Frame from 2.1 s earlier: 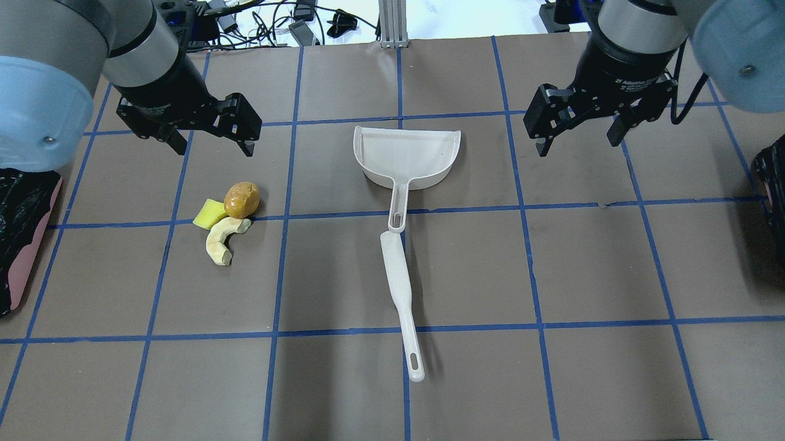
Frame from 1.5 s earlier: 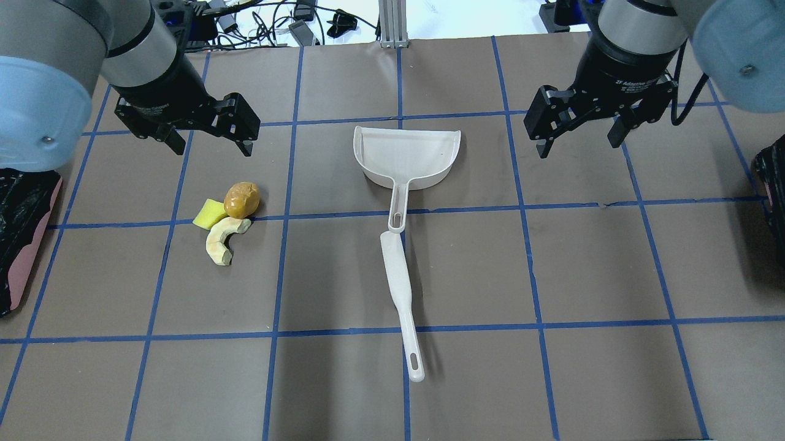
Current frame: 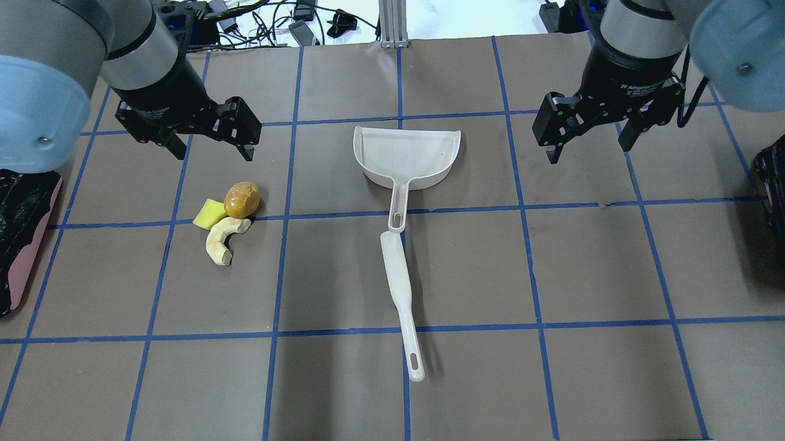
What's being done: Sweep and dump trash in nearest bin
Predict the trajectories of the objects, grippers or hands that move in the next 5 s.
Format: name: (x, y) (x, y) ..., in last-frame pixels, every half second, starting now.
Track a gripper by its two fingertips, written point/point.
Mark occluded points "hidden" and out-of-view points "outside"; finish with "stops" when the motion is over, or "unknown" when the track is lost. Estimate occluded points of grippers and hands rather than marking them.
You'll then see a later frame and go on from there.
robot's left gripper: (187, 155)/(249, 156) (187, 153)/(249, 154) (183, 153)/(245, 153) (182, 152)/(244, 153) (176, 148)/(238, 147) (174, 109)/(233, 107) (230, 89)/(283, 87) (303, 103)/(352, 104) (354, 129)/(400, 131) (379, 167)/(423, 171) (380, 195)/(422, 202)
robot's right gripper: (553, 158)/(621, 147) (553, 158)/(621, 147) (553, 159)/(620, 148) (553, 159)/(620, 148) (551, 179)/(616, 169) (535, 207)/(598, 197) (479, 248)/(540, 237) (431, 293)/(487, 280) (401, 311)/(451, 303) (389, 322)/(433, 315) (393, 334)/(434, 328)

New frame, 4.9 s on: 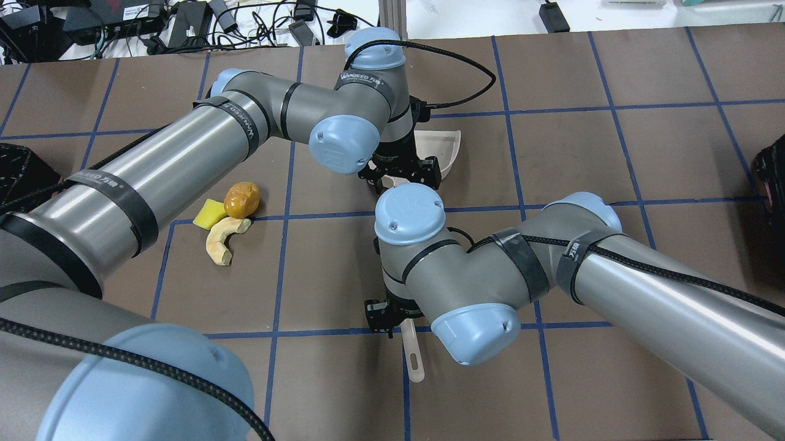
white dustpan: (406, 165) (409, 148) (412, 131) (395, 118) (293, 121) (191, 123) (123, 142) (115, 181) (123, 205) (130, 218) (138, 221)
white hand brush: (401, 301) (401, 301) (401, 301) (400, 296) (394, 269) (389, 242) (376, 212) (354, 183) (330, 178) (290, 193) (259, 200)
robot's left gripper: (381, 192)/(423, 198) (387, 208)/(410, 212) (387, 207)/(403, 210) (361, 149)/(376, 153) (246, 106)/(262, 110) (106, 122)/(117, 131) (20, 162)/(21, 175) (25, 179)/(22, 192) (39, 192)/(33, 204) (51, 199)/(43, 212) (57, 200)/(49, 213)
robot's right gripper: (393, 332)/(434, 326) (392, 343)/(426, 337) (403, 345)/(417, 343) (403, 342)/(417, 339) (404, 325)/(418, 323) (397, 296)/(411, 294) (375, 249)/(389, 247) (358, 223)/(372, 221) (328, 218)/(341, 217) (286, 229)/(300, 229) (248, 236)/(261, 237)

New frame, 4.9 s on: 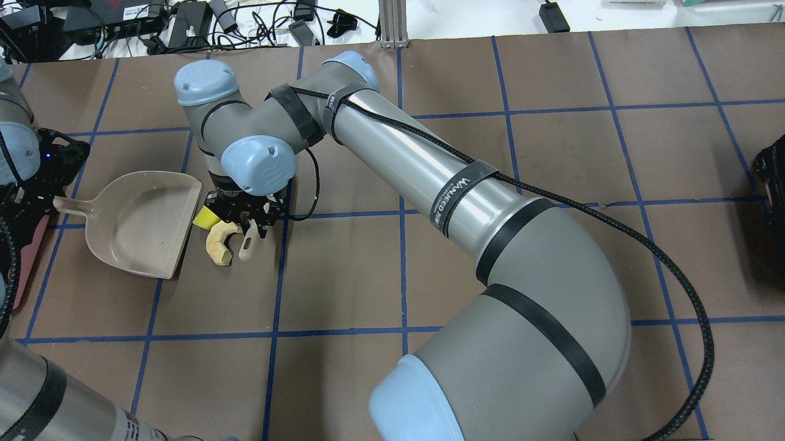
white hand brush: (263, 197) (245, 212) (228, 226) (207, 227) (185, 225) (152, 224) (134, 221) (168, 237) (212, 257) (196, 262) (161, 264)
yellow sponge piece: (210, 214) (205, 216) hidden hidden hidden hidden (153, 218) (151, 219) (148, 219) (147, 219) hidden
pale curved peel: (223, 239) (219, 243) (207, 250) (197, 254) (193, 257) (188, 253) (183, 250) hidden hidden hidden hidden
robot's right gripper: (252, 233)/(264, 234) (235, 248)/(248, 250) (214, 265)/(227, 267) (191, 264)/(204, 266) (167, 260)/(181, 264) (132, 261)/(146, 264) (104, 256)/(120, 260) (147, 277)/(163, 280) (195, 292)/(209, 296) (172, 295)/(186, 299) (137, 297)/(151, 301)

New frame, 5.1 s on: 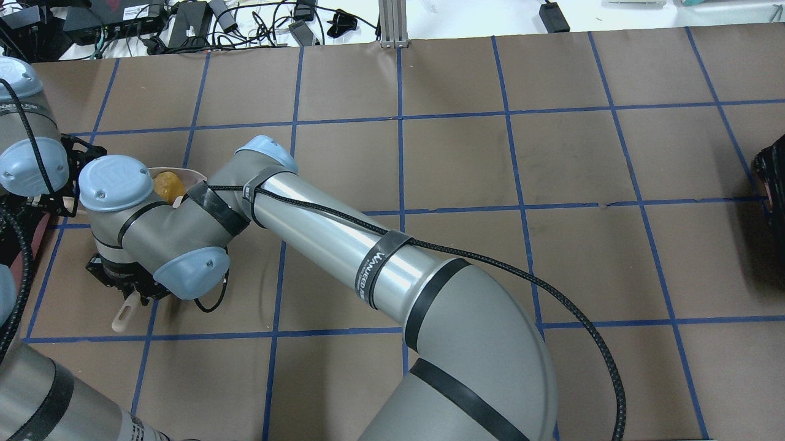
white dustpan: (141, 218) (141, 218) (141, 216) (141, 209) (127, 184) (115, 163) hidden hidden hidden hidden hidden
white hand brush: (157, 265) (154, 257) (174, 242) (245, 213) (311, 200) (365, 203) (378, 254) (391, 305) (398, 323) (402, 327) (405, 331)
orange-brown potato: (168, 189) (168, 189) (168, 187) (168, 182) (150, 157) (135, 136) hidden hidden hidden hidden hidden
yellow sponge piece: hidden hidden hidden (147, 211) (131, 189) (118, 172) hidden hidden hidden hidden hidden
pale curved peel: hidden hidden hidden (150, 238) (137, 215) (126, 196) hidden hidden hidden hidden hidden
robot's left gripper: (65, 201)/(58, 214) (65, 201)/(58, 213) (64, 199)/(58, 212) (68, 190)/(62, 203) (63, 181)/(57, 194) (16, 163)/(13, 178) outside outside outside outside outside
robot's right gripper: (134, 296)/(148, 300) (118, 291)/(132, 295) (142, 280)/(156, 283) (225, 253)/(239, 256) (312, 212)/(326, 213) (367, 245)/(381, 245) (399, 308)/(414, 308) (396, 355)/(410, 354) (397, 365)/(411, 364) (402, 370)/(417, 369) (403, 375)/(418, 374)

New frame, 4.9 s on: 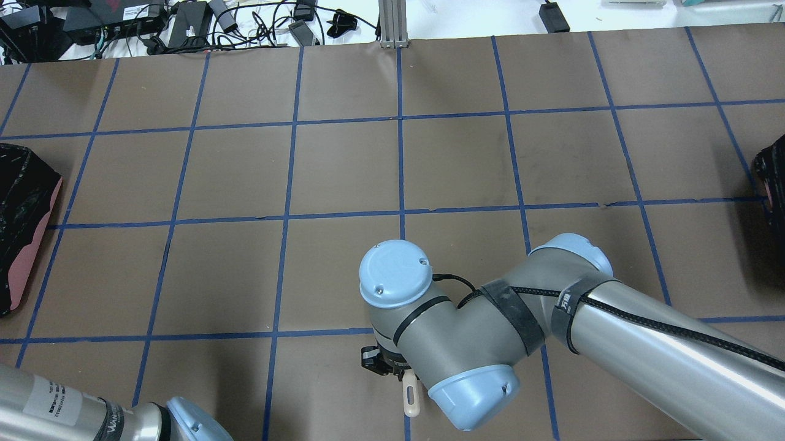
white dustpan: hidden hidden hidden hidden hidden (2, 96) (50, 61) (148, 57) (243, 73) (320, 106) (361, 138)
robot's left gripper: outside outside outside outside outside outside outside (58, 78)/(69, 93) (184, 114)/(198, 123) (268, 156)/(284, 161) (319, 189)/(335, 192)
robot's right gripper: (403, 375)/(418, 374) (389, 374)/(431, 370) (375, 360)/(428, 355) (360, 298)/(416, 290) (402, 222)/(458, 212) (486, 156)/(548, 150) (494, 130)/(558, 125) (499, 145)/(563, 138) (504, 152)/(567, 144) (515, 149)/(579, 139) (516, 152)/(580, 142)

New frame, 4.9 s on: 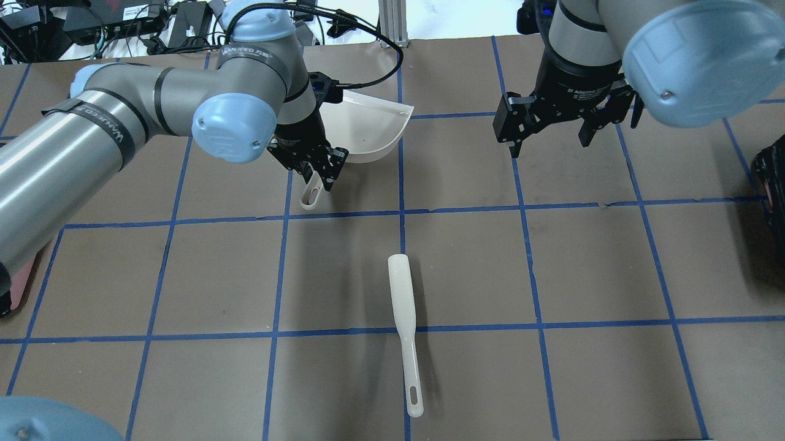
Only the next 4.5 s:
white dustpan: (356, 134) (385, 156) (400, 171) (403, 178) stops
robot's left gripper: (312, 184)/(328, 187) (352, 206)/(368, 208) (372, 222)/(389, 224) (380, 228)/(396, 230) (383, 228)/(400, 228) (387, 228)/(403, 228) (392, 230)/(409, 230) (386, 226)/(416, 225) (360, 206)/(406, 205) (306, 176)/(353, 174)

